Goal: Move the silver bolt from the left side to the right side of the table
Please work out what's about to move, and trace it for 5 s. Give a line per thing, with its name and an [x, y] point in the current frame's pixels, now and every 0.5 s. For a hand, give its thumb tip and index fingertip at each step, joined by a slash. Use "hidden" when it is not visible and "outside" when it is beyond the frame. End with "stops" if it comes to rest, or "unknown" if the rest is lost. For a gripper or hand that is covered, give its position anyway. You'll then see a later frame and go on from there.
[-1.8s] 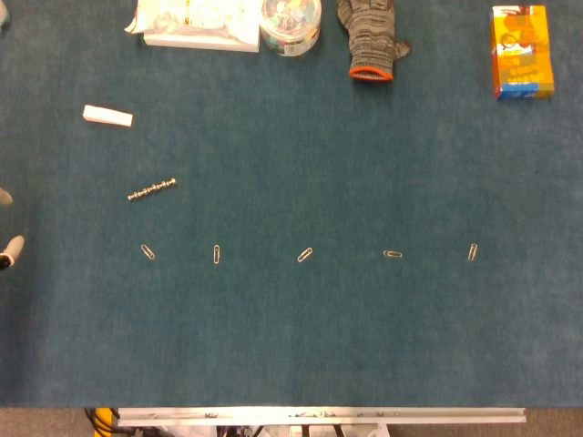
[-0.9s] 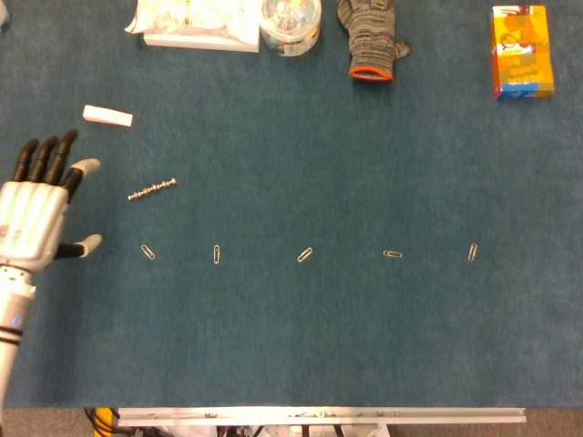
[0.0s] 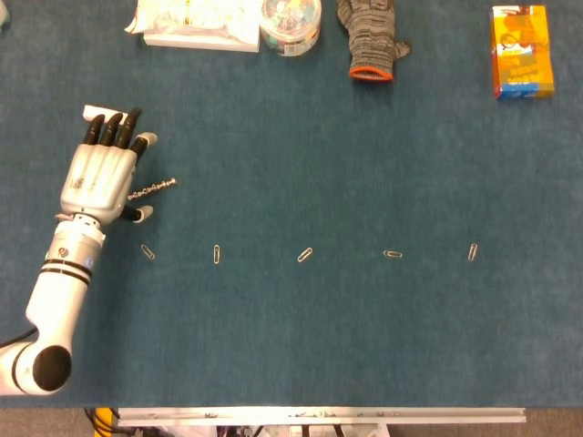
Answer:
left robot hand: [149, 209]/[154, 139] [143, 202]/[145, 134] [141, 203]/[142, 137] [145, 193]/[146, 127] [149, 187]/[149, 121] [146, 192]/[146, 127] [143, 186]/[141, 121] [145, 188]/[144, 124] [148, 198]/[146, 149] [149, 194]/[148, 165] [147, 188]/[146, 168]

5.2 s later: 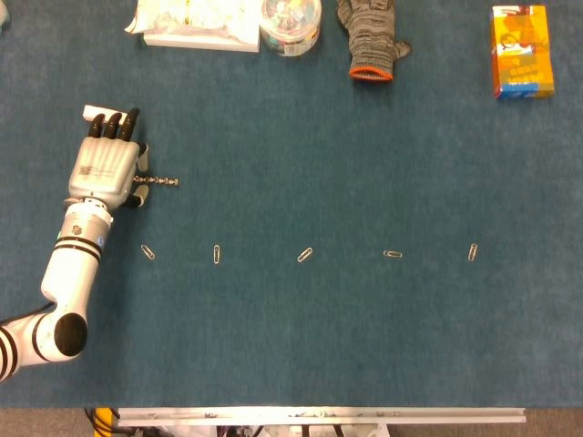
silver beaded bolt: [154, 180] [154, 180] [154, 181] [152, 180] [148, 177] [141, 174] [131, 176] [123, 202] [120, 244] [125, 264] [126, 265]
left robot hand: [145, 188]/[143, 169] [147, 188]/[144, 172] [144, 187]/[141, 176] [143, 188]/[140, 178] [139, 188]/[135, 177] [135, 188]/[130, 177] [125, 192]/[120, 181] [116, 220]/[110, 208] [113, 260]/[107, 249] [116, 280]/[111, 269] [118, 280]/[113, 269]

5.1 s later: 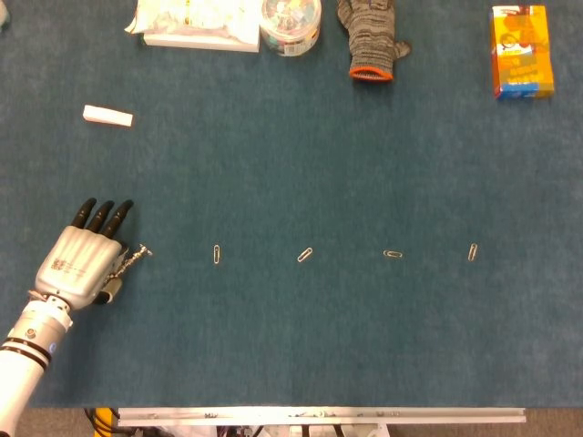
silver beaded bolt: [126, 265] [145, 258] [179, 237] [225, 212] [266, 207] [303, 207] [322, 203] [326, 196] stops
silver paper clip: [146, 249] [165, 243] [200, 222] [246, 198] [287, 194] [324, 195] [344, 196] [350, 203] stops
left robot hand: [118, 280]/[114, 269] [137, 273]/[132, 263] [172, 251]/[167, 241] [217, 227]/[213, 216] [258, 220]/[254, 210] [295, 219]/[291, 209] [309, 212]/[317, 186] [286, 204]/[318, 144] [191, 210]/[206, 167] [68, 243]/[69, 210] [46, 264]/[43, 235]

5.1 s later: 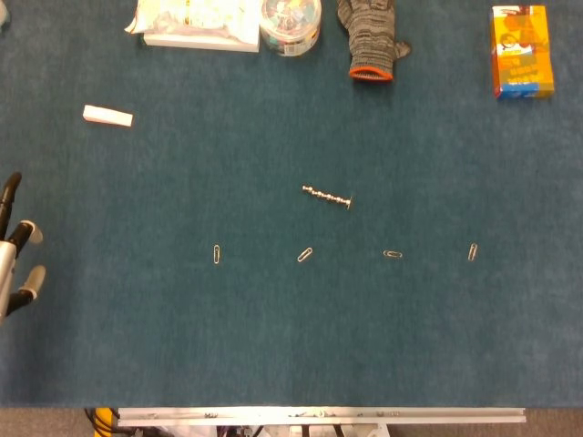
left robot hand: [41, 269]/[38, 239] [38, 274]/[35, 247] [35, 282]/[32, 256] [28, 285]/[24, 260] [13, 279]/[10, 255] [2, 274]/[0, 250] outside outside outside outside outside
right robot hand: outside outside outside [532, 204]/[522, 138] [474, 189]/[450, 137] [439, 182]/[408, 142] [420, 197]/[387, 169] [406, 206]/[372, 184] [394, 204]/[361, 188] [383, 206]/[350, 192] [376, 209]/[343, 196]

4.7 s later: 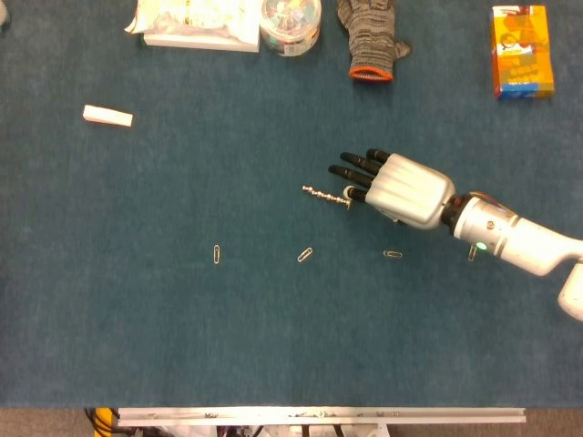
silver beaded bolt: [326, 196] [326, 196] [326, 196] [327, 195] [329, 193] [332, 193] [350, 190] [348, 190] [348, 190] [356, 187] [358, 186]
silver paper clip: [350, 203] hidden hidden hidden hidden hidden [372, 180] [370, 180] [370, 179] [375, 171] [376, 170]
right robot hand: [379, 207]/[346, 193] [373, 211]/[341, 199] [370, 213]/[338, 202] [373, 209]/[342, 197] [378, 206]/[347, 192] [381, 204]/[351, 192] [403, 188]/[373, 173] [398, 196]/[369, 179] [397, 198]/[369, 184] [405, 189]/[377, 173] [410, 189]/[383, 171]

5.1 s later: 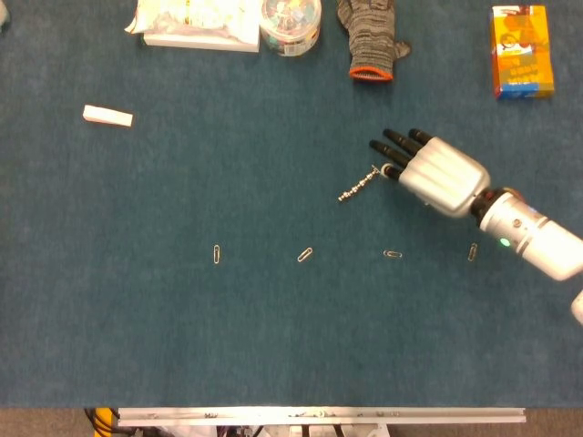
right robot hand: [411, 188]/[383, 171] [404, 191]/[377, 175] [400, 185]/[372, 168] [397, 178]/[367, 159] [387, 183]/[357, 162] [375, 191]/[346, 172] [366, 195]/[338, 179] [362, 195]/[338, 182] [362, 196]/[341, 185] stops

